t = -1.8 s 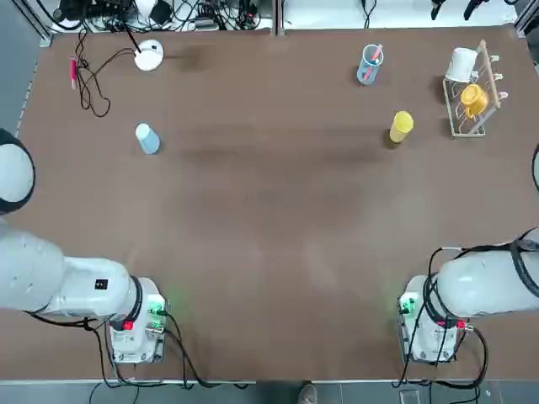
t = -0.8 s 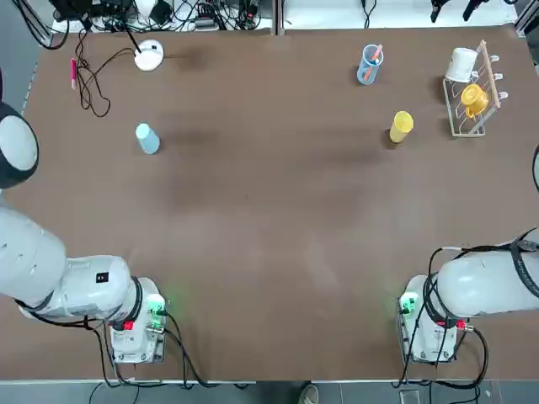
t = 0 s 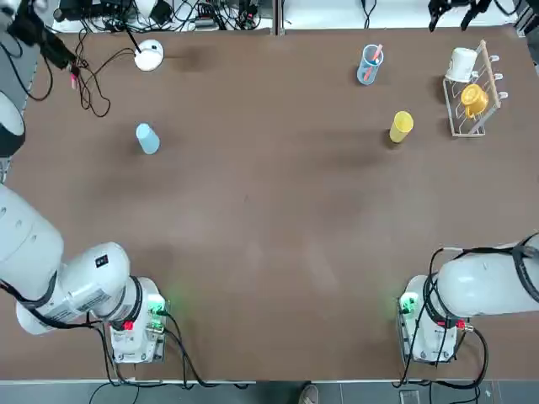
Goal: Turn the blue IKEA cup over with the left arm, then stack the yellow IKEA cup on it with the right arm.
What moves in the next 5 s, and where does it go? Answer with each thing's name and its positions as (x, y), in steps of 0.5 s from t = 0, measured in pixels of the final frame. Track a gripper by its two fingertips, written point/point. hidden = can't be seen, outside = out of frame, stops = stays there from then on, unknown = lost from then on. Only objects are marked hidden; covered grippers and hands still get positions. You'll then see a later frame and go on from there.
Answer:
light blue plastic cup: (147, 138) (147, 138) (147, 138) (148, 138) (148, 138) (149, 137) (147, 121) (139, 94) (144, 67) (161, 47) (195, 52)
left gripper: (83, 64)/(76, 77) (104, 88)/(98, 105) (126, 112)/(119, 132) (140, 123)/(133, 145) (150, 126)/(143, 148) (158, 128)/(151, 150) (155, 115)/(149, 134) (147, 89)/(140, 108) (153, 61)/(143, 82) (168, 42)/(155, 62) (203, 49)/(182, 66)
right gripper: (431, 31)/(463, 30) (423, 60)/(453, 60) (415, 89)/(442, 89) (410, 105)/(434, 105) (407, 112)/(428, 113) (404, 117)/(423, 119) (402, 120)/(417, 122) (400, 123)/(408, 125) (401, 124)/(406, 125) (403, 121)/(407, 123) (407, 110)/(411, 113)

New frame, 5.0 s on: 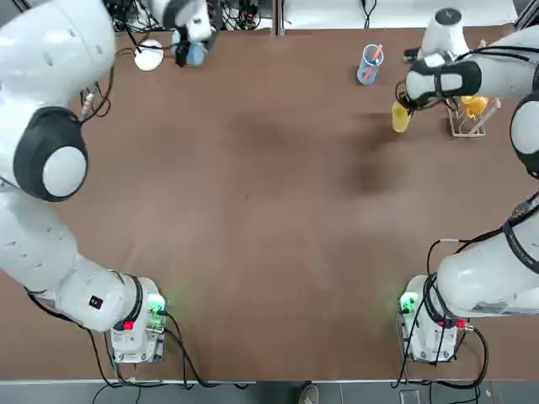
light blue plastic cup: (195, 52) (228, 83) hidden (269, 125) (273, 134) (276, 140) (276, 141) (276, 141) hidden hidden (276, 141)
yellow plastic cup: (402, 116) (383, 101) (378, 96) (374, 92) (373, 90) (373, 90) (372, 89) (365, 78) (345, 71) (317, 86) (292, 106)
left gripper: (203, 49)/(182, 66) (235, 78)/(220, 101) (265, 106)/(248, 128) (280, 117)/(254, 124) (286, 127)/(260, 132) (289, 133)/(262, 138) (288, 126)/(262, 135) (283, 112)/(258, 124) (259, 86)/(229, 98) (211, 53)/(180, 63) (175, 34)/(147, 42)
right gripper: (407, 110)/(411, 113) (390, 97)/(393, 99) (385, 93)/(388, 95) (381, 90)/(384, 92) (380, 89)/(383, 90) (380, 88)/(383, 90) (380, 87)/(383, 89) (372, 76)/(376, 78) (353, 70)/(356, 71) (323, 84)/(327, 86) (297, 103)/(301, 105)

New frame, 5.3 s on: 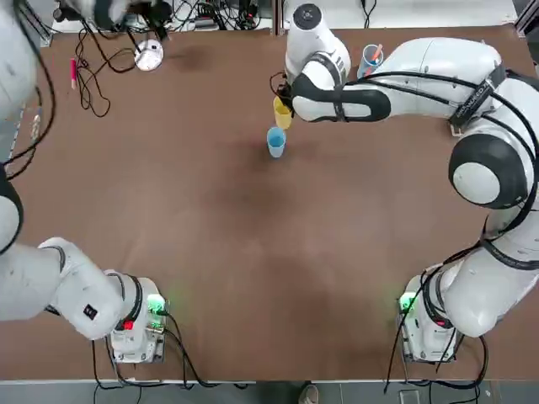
yellow plastic cup: (283, 113) (280, 119) (278, 125) (275, 130) (276, 138) stops
right gripper: (289, 110)/(292, 112) (286, 116)/(290, 117) (284, 121)/(287, 122) (281, 126)/(285, 127) (289, 110)/(302, 114) (306, 87)/(326, 93) (334, 65)/(359, 72) (378, 45)/(405, 49) (421, 25)/(451, 26) (443, 16)/(476, 17) (460, 8)/(496, 9)

